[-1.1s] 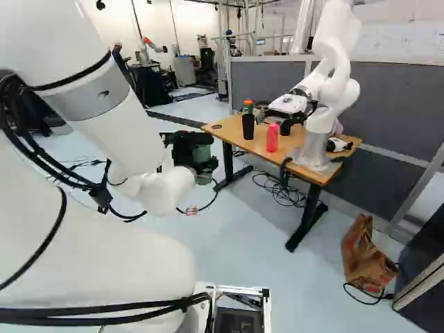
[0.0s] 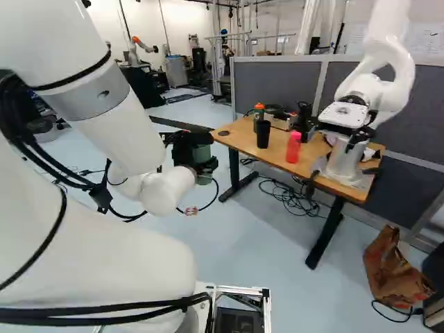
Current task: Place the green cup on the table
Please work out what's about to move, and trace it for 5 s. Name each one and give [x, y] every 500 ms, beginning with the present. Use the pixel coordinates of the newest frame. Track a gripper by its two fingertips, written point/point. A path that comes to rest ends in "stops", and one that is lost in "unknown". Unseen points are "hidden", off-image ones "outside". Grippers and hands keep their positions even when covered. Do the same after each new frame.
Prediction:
green cup: [203, 164] [203, 164] [203, 163] [206, 160] [213, 153] [221, 149] [229, 143] [238, 138] [243, 138] [245, 144] [245, 149]
left gripper: [216, 164]/[203, 155] [216, 164]/[203, 155] [216, 162]/[203, 154] [218, 159]/[206, 151] [225, 154]/[212, 146] [233, 149]/[220, 142] [241, 144]/[228, 137] [249, 140]/[235, 133] [254, 141]/[240, 133] [256, 146]/[241, 137] [257, 152]/[241, 140]

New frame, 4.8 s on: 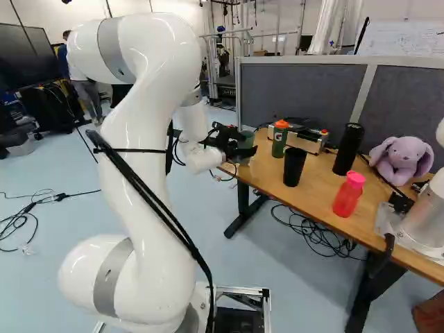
left gripper: [256, 150]/[241, 141] [259, 155]/[241, 139] [259, 155]/[241, 139] [255, 154]/[236, 141] [249, 155]/[232, 144] [243, 161]/[234, 153] [236, 169]/[232, 163] [234, 171]/[230, 165] [233, 170]/[229, 164] [231, 167]/[227, 163] [229, 166]/[225, 161]

